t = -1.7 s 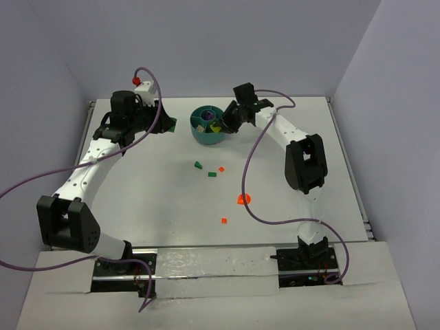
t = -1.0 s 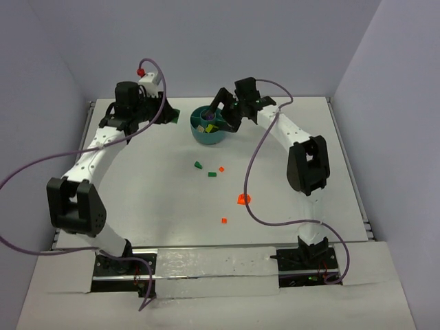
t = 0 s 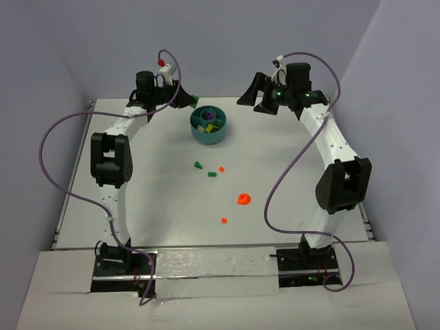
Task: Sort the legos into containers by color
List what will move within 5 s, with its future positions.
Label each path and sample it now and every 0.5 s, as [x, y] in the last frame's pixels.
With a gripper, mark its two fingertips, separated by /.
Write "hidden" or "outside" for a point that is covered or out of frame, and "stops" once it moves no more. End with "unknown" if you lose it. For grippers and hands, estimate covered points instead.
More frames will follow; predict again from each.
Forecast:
small green sloped lego: [198, 165] [198, 165] [198, 165] [198, 165] [198, 165] [198, 165] [198, 165] [198, 165] [198, 165] [194, 153] [185, 124]
robot's left gripper: [193, 99]/[196, 100] [195, 101]/[198, 102] [196, 102]/[200, 103] [196, 103]/[203, 105] [182, 97]/[190, 102] [191, 157]/[189, 170] [199, 164]/[196, 174] [201, 157]/[198, 168] [199, 160]/[196, 168] [199, 164]/[198, 167] [185, 127]/[186, 131]
robot's right gripper: [238, 102]/[254, 109] [238, 102]/[254, 109] [238, 103]/[253, 109] [237, 104]/[253, 111] [238, 105]/[253, 111] [248, 115]/[264, 118] [253, 116]/[269, 119] stops

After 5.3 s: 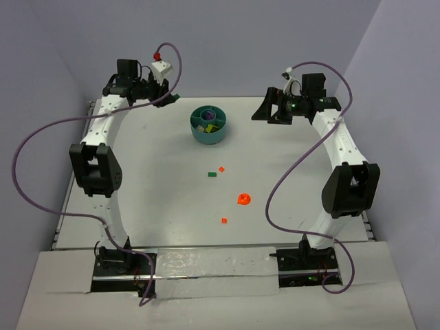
small green sloped lego: [176, 97] [188, 101] [198, 102] [199, 105] hidden hidden hidden hidden hidden hidden hidden
small green rectangular lego: [212, 175] [212, 175] [212, 175] [212, 175] [212, 175] [212, 175] [212, 175] [212, 175] hidden [200, 159] [179, 120]
robot's left gripper: [173, 98]/[176, 101] [185, 106]/[188, 108] [195, 104]/[197, 106] [197, 108]/[199, 110] [194, 104]/[201, 111] [191, 107]/[196, 113] [208, 155]/[211, 167] [210, 167]/[212, 180] [215, 169]/[216, 177] [211, 175]/[211, 177] [176, 101]/[178, 102]
robot's right gripper: [253, 118]/[268, 121] [252, 117]/[267, 121] [252, 117]/[267, 121] [251, 118]/[266, 122] [251, 118]/[266, 122] [251, 118]/[266, 122] [255, 118]/[270, 121] [268, 117]/[284, 122] stops

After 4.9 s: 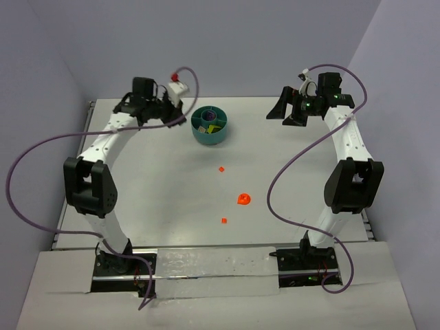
small green rectangular lego: [177, 125] [187, 100] [197, 104] [199, 107] [199, 107] [199, 109] hidden hidden hidden hidden hidden
robot's left gripper: [186, 118]/[187, 120] [190, 93]/[192, 93] [200, 98]/[202, 99] [201, 101]/[203, 102] [201, 102]/[203, 103] [200, 104]/[203, 104] [193, 104]/[207, 108] [161, 84]/[178, 86] [149, 106]/[167, 110] [145, 106]/[164, 108] [140, 107]/[160, 108]
robot's right gripper: [267, 117]/[282, 123] [266, 118]/[281, 123] [265, 118]/[280, 123] [265, 118]/[280, 123] [264, 117]/[279, 122] [264, 117]/[279, 122] [263, 117]/[278, 122] [248, 133]/[265, 129] [253, 190]/[259, 178] [247, 195]/[257, 186] [241, 201]/[263, 196]

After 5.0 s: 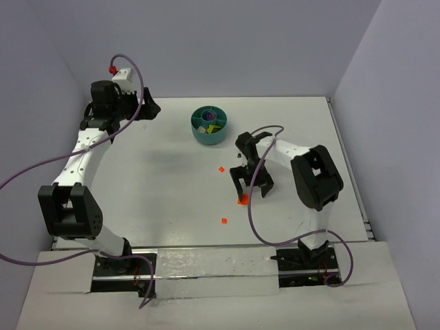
large rounded orange lego: [244, 199] [244, 199] [244, 199] [244, 199] [243, 196] [239, 171] [235, 112] [229, 107] [219, 109] [222, 107] [225, 106]
robot's left gripper: [140, 108]/[160, 108] [138, 109]/[158, 108] [138, 108]/[158, 108] [138, 109]/[158, 108] [138, 110]/[158, 109] [140, 110]/[160, 110] [151, 110]/[167, 114] stops
robot's right gripper: [241, 200]/[262, 196] [236, 195]/[257, 192] [237, 198]/[254, 196] [239, 201]/[252, 200] [242, 201]/[250, 200] [236, 180]/[244, 178] [235, 113]/[243, 109] [229, 110]/[237, 109] [217, 110]/[224, 112] [218, 110]/[224, 112] [224, 110]/[230, 110]

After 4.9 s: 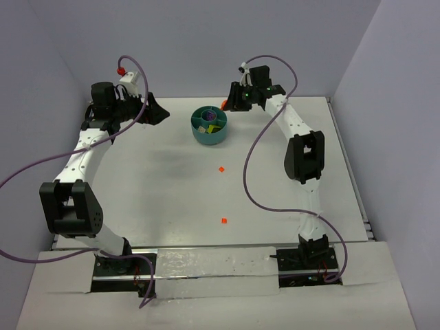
large rounded orange lego: [225, 105] [222, 109] [221, 112] [221, 113] hidden [219, 118] stops
robot's right gripper: [223, 109]/[230, 110] [222, 113]/[229, 112] [221, 117]/[228, 114] [222, 116]/[229, 113] [217, 118]/[230, 111] [217, 118]/[231, 108] [228, 128]/[236, 124] [218, 160]/[226, 156] [218, 171]/[227, 165] [217, 170]/[225, 165] [221, 169]/[222, 168]

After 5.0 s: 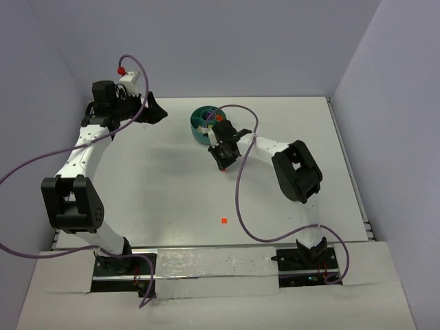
tiny orange square lego: [223, 169] hidden hidden [220, 106] [219, 111] hidden hidden hidden hidden hidden hidden
robot's left gripper: [150, 110]/[167, 113] [150, 111]/[167, 114] [152, 114]/[168, 115] [152, 113]/[168, 114] [152, 113]/[168, 114] [152, 114]/[168, 114] [152, 115]/[168, 115] [150, 125]/[166, 128] [146, 138]/[164, 145] stops
robot's right gripper: [221, 169]/[223, 167] [216, 142]/[216, 141] [222, 90]/[224, 90] [220, 102]/[222, 102] [219, 108]/[221, 107] [216, 111]/[224, 109] [213, 113]/[227, 110] [224, 122]/[243, 110] [223, 207]/[230, 189] [223, 226]/[227, 206] [224, 224]/[227, 208]

